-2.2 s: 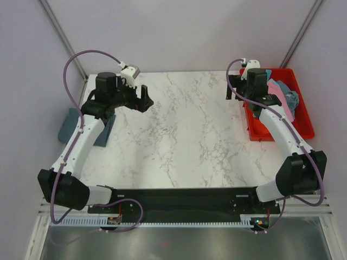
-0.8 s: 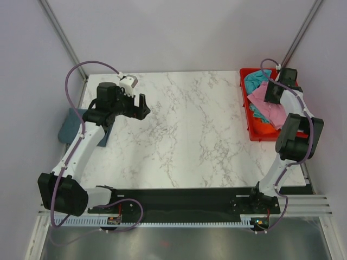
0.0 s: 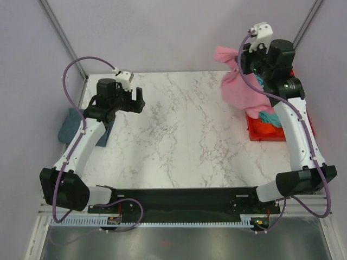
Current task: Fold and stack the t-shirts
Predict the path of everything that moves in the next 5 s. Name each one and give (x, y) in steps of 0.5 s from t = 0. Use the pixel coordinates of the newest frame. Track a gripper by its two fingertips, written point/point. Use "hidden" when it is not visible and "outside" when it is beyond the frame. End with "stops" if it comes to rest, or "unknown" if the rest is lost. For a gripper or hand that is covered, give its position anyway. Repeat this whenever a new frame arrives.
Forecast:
pink t-shirt: (245, 88) (201, 111) (184, 124) (191, 127) stops
robot's left gripper: (128, 99)/(144, 103) (124, 99)/(141, 102) (129, 106)/(145, 110) (136, 137)/(150, 137) (122, 144)/(134, 139) (126, 150)/(135, 145) (131, 147)/(139, 143) (135, 146)/(139, 143) (138, 143)/(138, 143) (133, 128)/(133, 128) (133, 123)/(133, 123)
robot's right gripper: (237, 57)/(238, 57) (204, 59)/(205, 59) (220, 112)/(220, 112) (218, 101)/(231, 97) (209, 97)/(221, 91) (209, 94)/(220, 88) (208, 95)/(220, 89) (209, 96)/(221, 91) (208, 102)/(220, 95) (208, 121)/(218, 112) (217, 113)/(227, 104)

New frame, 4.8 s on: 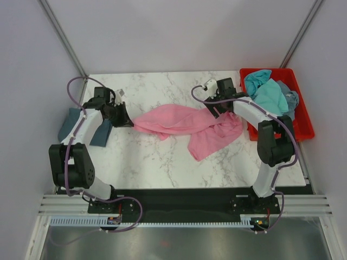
pink t-shirt: (193, 127) (193, 127) (194, 126) (194, 126) (194, 126) (194, 126) (194, 125) (196, 123) (183, 111) (201, 107) (214, 122)
robot's left gripper: (133, 125)/(133, 125) (133, 122)/(133, 122) (133, 120)/(133, 120) (133, 120)/(133, 120) (133, 120)/(133, 120) (133, 120)/(133, 120) (133, 120)/(133, 120) (132, 119)/(132, 119) (128, 78)/(128, 78) (109, 72)/(109, 72) (108, 109)/(108, 109)
robot's right gripper: (214, 113)/(225, 104) (217, 108)/(228, 98) (220, 140)/(225, 132) (219, 140)/(223, 133) (218, 137)/(222, 131) (219, 136)/(222, 131) (220, 134)/(221, 133) (228, 89)/(228, 89) (244, 59)/(244, 59) (283, 39)/(283, 39) (320, 62)/(320, 62)

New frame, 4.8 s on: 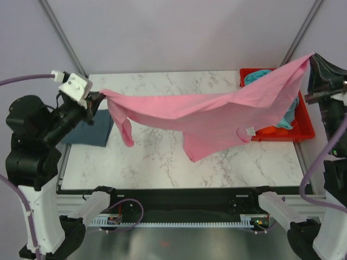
pink t-shirt: (220, 110) (205, 140) (197, 151) (195, 149) stops
robot's left gripper: (104, 92)/(104, 92) (131, 126)/(131, 126) (138, 127)/(142, 128) (136, 115)/(144, 118) (137, 135)/(144, 135) (136, 144)/(142, 143) (136, 145)/(142, 144) (136, 145)/(142, 143) (136, 145)/(142, 143) (136, 144)/(142, 143) (139, 139)/(139, 139)
robot's right gripper: (314, 51)/(314, 51) (263, 73)/(263, 73) (226, 89)/(226, 89) (223, 79)/(223, 79) (221, 80)/(221, 80) (221, 82)/(221, 82) stops

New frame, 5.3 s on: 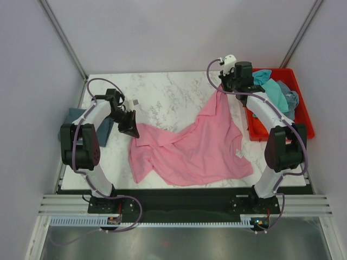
pink t-shirt: (195, 148) (195, 148) (195, 148) (195, 148) (195, 144) (194, 131) (194, 118) (204, 133) (216, 155) (200, 167) (188, 152)
robot's left gripper: (139, 137)/(139, 137) (136, 142)/(141, 141) (136, 144)/(141, 143) (138, 144)/(140, 143) (140, 143)/(140, 143) (136, 110)/(136, 110) (125, 97)/(125, 97) (96, 99)/(96, 99) (74, 107)/(74, 107) (116, 112)/(116, 112) (129, 110)/(129, 110)
robot's right gripper: (222, 84)/(222, 84) (221, 84)/(221, 84) (221, 84)/(221, 84) (222, 84)/(222, 84) (222, 84)/(222, 84) (230, 65)/(230, 65) (266, 47)/(266, 47) (323, 71)/(323, 71) outside (264, 77)/(264, 77) (228, 81)/(228, 81)

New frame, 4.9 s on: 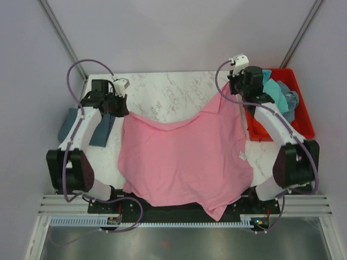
pink t-shirt: (189, 155) (183, 132) (182, 127) (179, 124) (180, 126) (180, 130) (179, 133) stops
robot's left gripper: (128, 113)/(128, 113) (125, 88)/(125, 88) (125, 85)/(125, 85) (120, 78)/(120, 78) (118, 91)/(118, 91) (118, 98)/(118, 98) (119, 107)/(119, 107) (118, 113)/(118, 113) (109, 105)/(120, 106) (120, 118)/(130, 118) (125, 122)/(135, 121)
robot's right gripper: (230, 82)/(230, 82) (224, 59)/(224, 59) (221, 63)/(221, 63) (226, 63)/(226, 63) (230, 65)/(230, 65) (229, 81)/(229, 81) (230, 91)/(230, 91) (229, 107)/(229, 107) (222, 106)/(231, 103) (203, 122)/(208, 118) (202, 128)/(206, 125)

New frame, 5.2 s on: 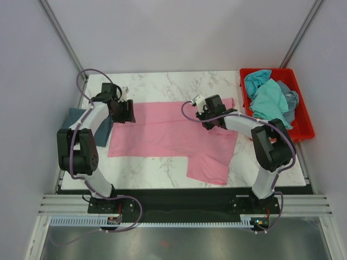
robot's right gripper: (203, 126)/(204, 125) (207, 123)/(207, 123) (209, 116)/(210, 115) (205, 112)/(209, 108) (197, 123)/(200, 121) (202, 127)/(204, 125) (207, 127)/(207, 127) (214, 124)/(214, 124) (214, 120)/(220, 115) (206, 124)/(212, 120) (207, 128)/(207, 128)

